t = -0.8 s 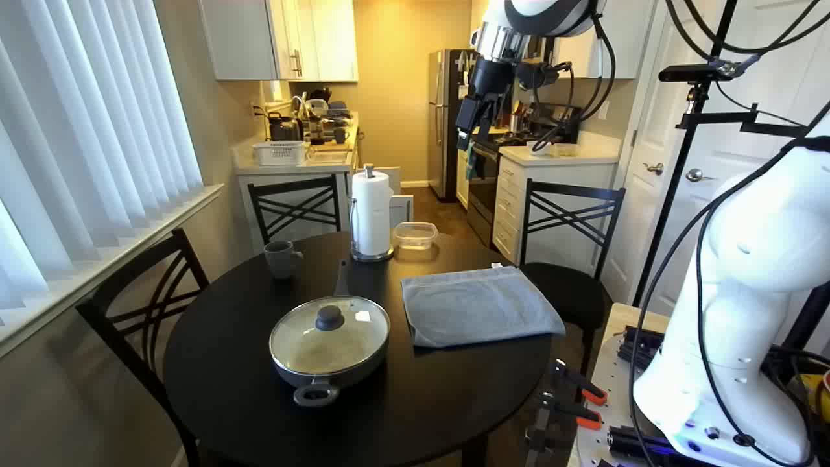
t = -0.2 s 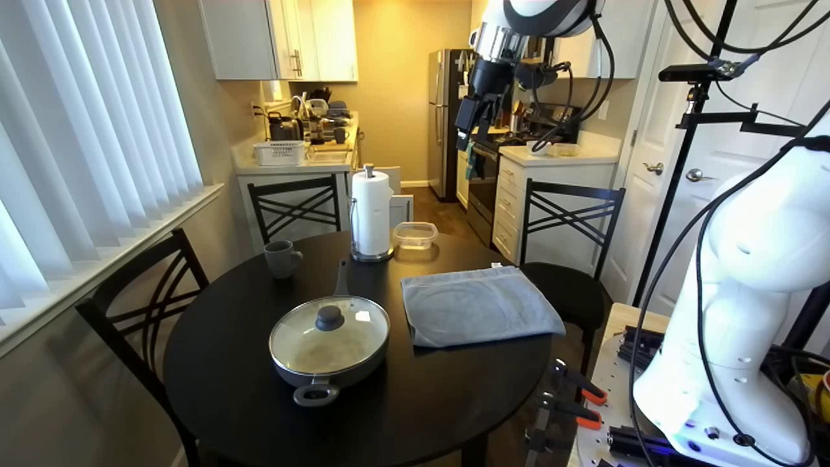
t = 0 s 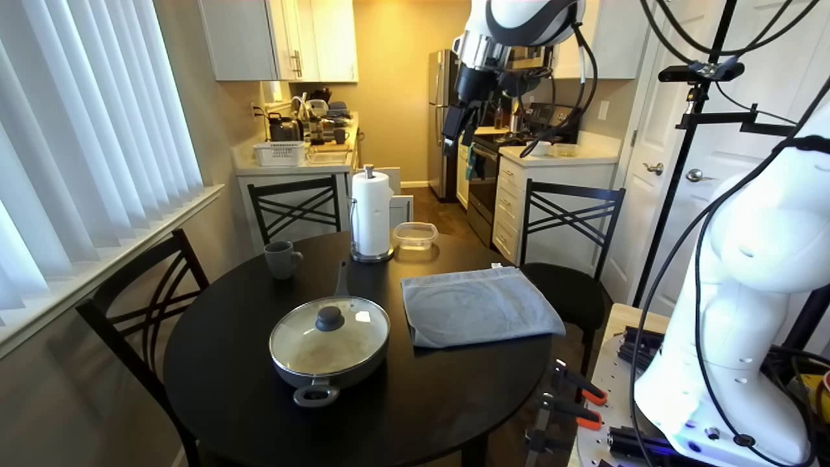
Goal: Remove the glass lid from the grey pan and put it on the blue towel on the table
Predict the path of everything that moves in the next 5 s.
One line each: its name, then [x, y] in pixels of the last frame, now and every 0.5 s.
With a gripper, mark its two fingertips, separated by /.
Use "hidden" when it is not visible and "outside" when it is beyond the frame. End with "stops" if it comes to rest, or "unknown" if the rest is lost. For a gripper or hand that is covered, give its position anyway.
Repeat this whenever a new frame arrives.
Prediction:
black robot gripper: [446, 154]/[466, 147] [391, 209]/[404, 192] [348, 263]/[353, 244] [335, 282]/[338, 261] [332, 293]/[334, 272] [332, 303]/[333, 281] [331, 316]/[332, 293] [327, 325]/[330, 303] [324, 327]/[329, 307] stops

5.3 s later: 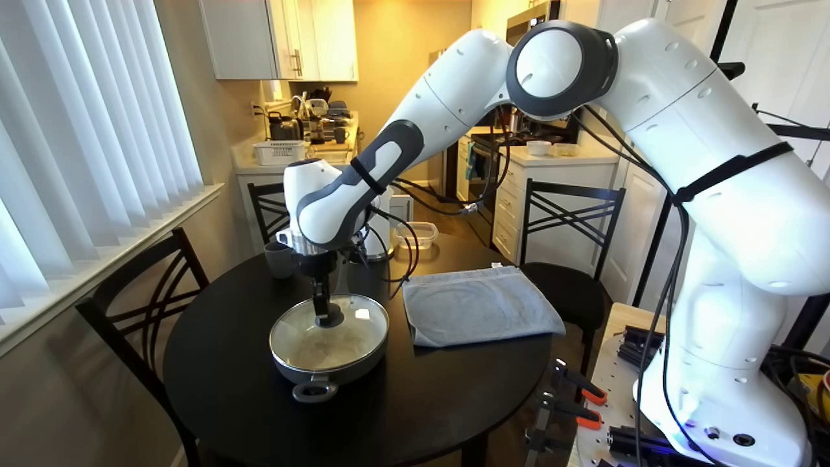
glass lid with grey knob: [328, 332] [330, 333] [332, 333] [366, 327] [406, 319] [440, 311] [457, 306] [467, 304] [462, 310] [462, 319] [462, 319]
black robot gripper: [323, 324]/[328, 313] [324, 325]/[329, 313] [325, 326]/[331, 314] [360, 318]/[366, 308] [400, 310]/[407, 300] [435, 302]/[443, 294] [452, 297]/[462, 289] [462, 295]/[473, 289] [455, 301]/[468, 294] [450, 308]/[468, 298] [431, 300]/[456, 286]

